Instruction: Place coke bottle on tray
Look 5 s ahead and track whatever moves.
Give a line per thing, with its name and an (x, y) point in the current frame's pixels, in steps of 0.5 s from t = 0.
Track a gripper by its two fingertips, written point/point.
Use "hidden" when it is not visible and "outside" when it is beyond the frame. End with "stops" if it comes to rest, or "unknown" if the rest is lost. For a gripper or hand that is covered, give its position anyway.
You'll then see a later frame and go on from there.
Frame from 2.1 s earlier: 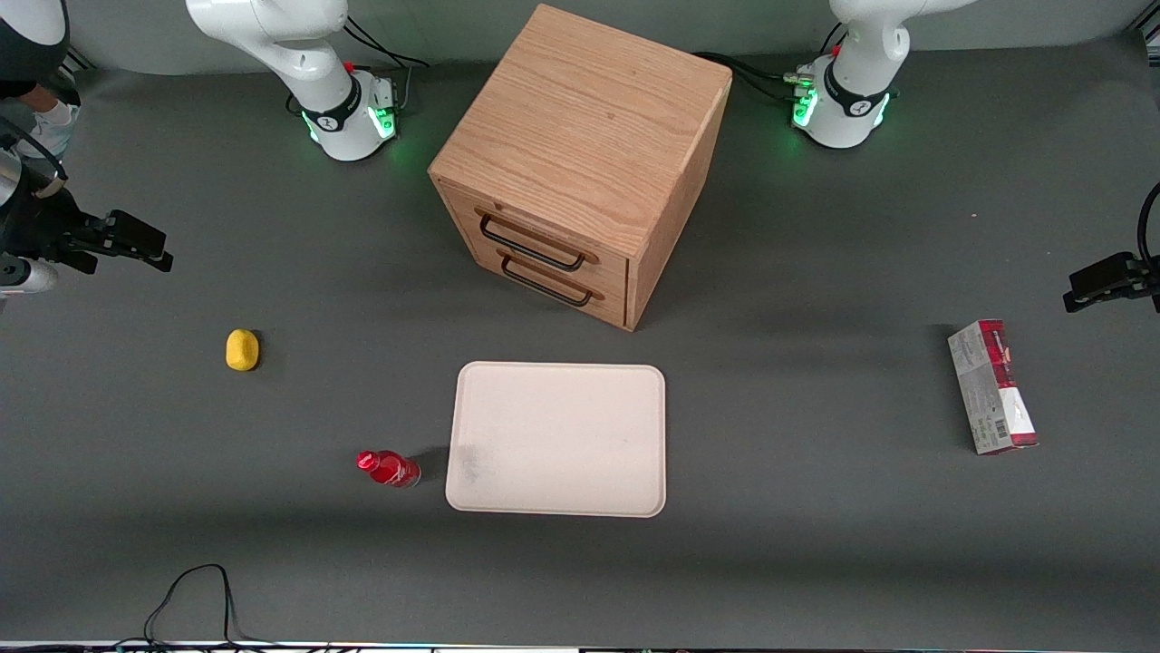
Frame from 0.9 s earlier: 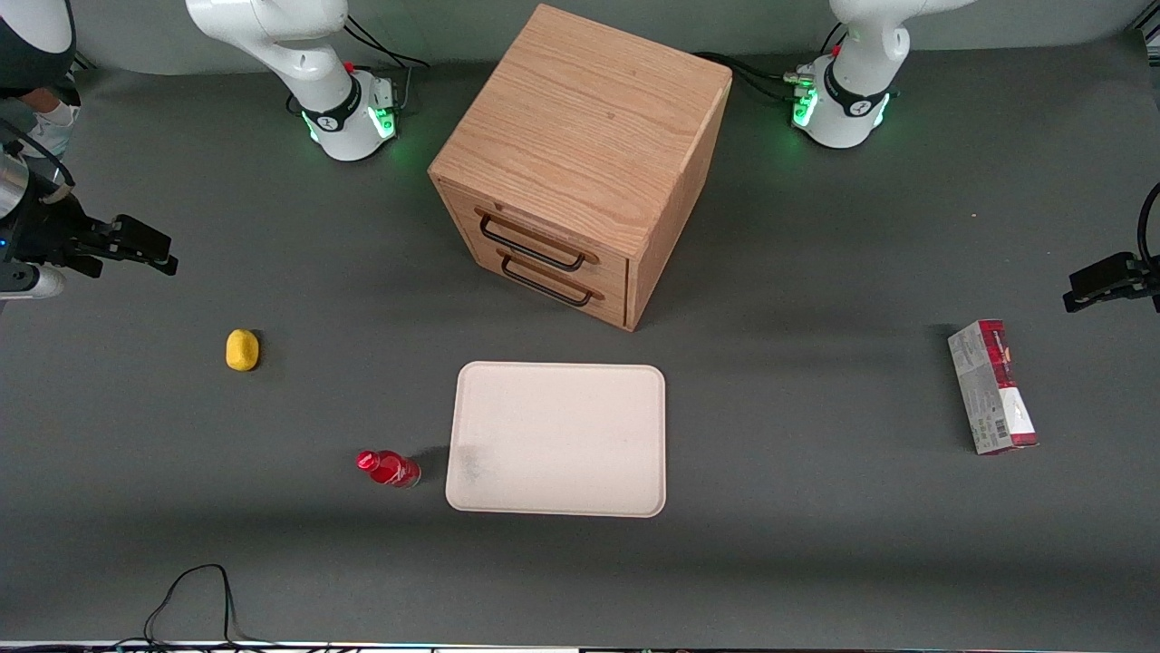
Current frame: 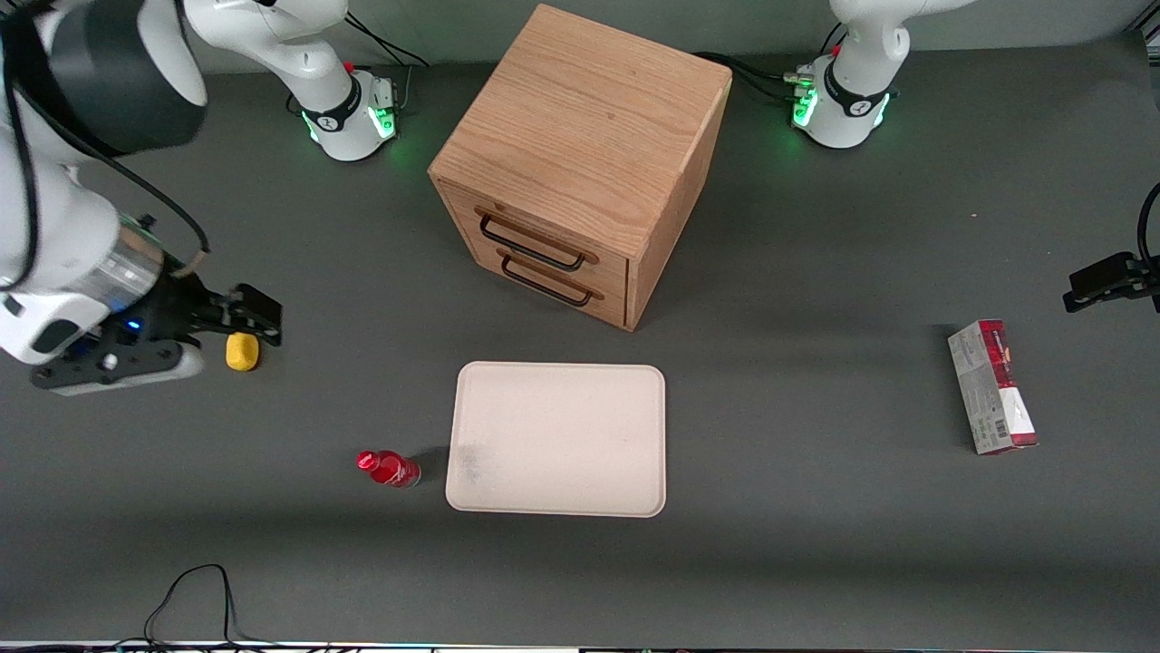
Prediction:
red coke bottle: (390, 470) (390, 470) (390, 470) (390, 470) (390, 470) (390, 470) (391, 469) (373, 450) (321, 399) (292, 347) (375, 359)
gripper: (203, 352)/(277, 340) (271, 389)/(340, 375) (301, 429)/(365, 419) (327, 461)/(386, 454) (342, 475)/(398, 469) (346, 473)/(400, 467) (366, 472)/(385, 470) (347, 454)/(366, 452) (274, 393)/(297, 391) (242, 338)/(267, 335) (350, 338)/(375, 338)

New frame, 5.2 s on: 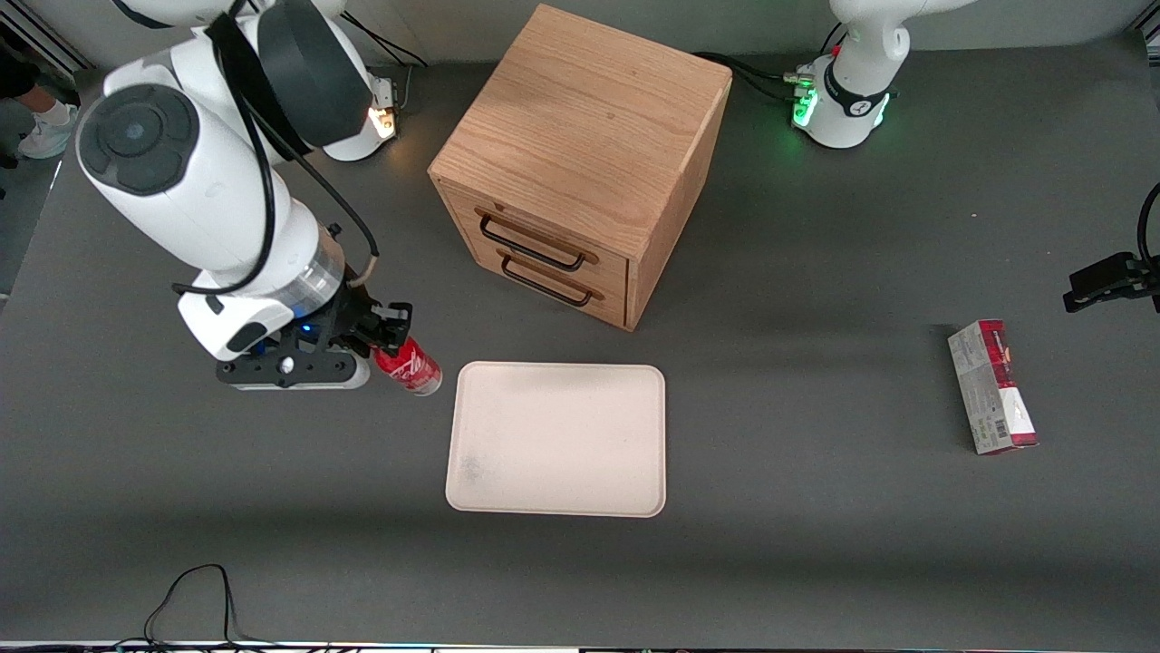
red coke bottle: (406, 363) (431, 393) (456, 423) (471, 441) stops
gripper: (370, 350)/(394, 350) (408, 404)/(430, 405) (437, 430)/(456, 430) (448, 442)/(467, 442) (443, 446)/(474, 445) (403, 417)/(464, 416) (298, 319)/(369, 319) (147, 288)/(219, 288) (100, 260)/(170, 262) (86, 264)/(157, 263) (89, 264)/(160, 263)

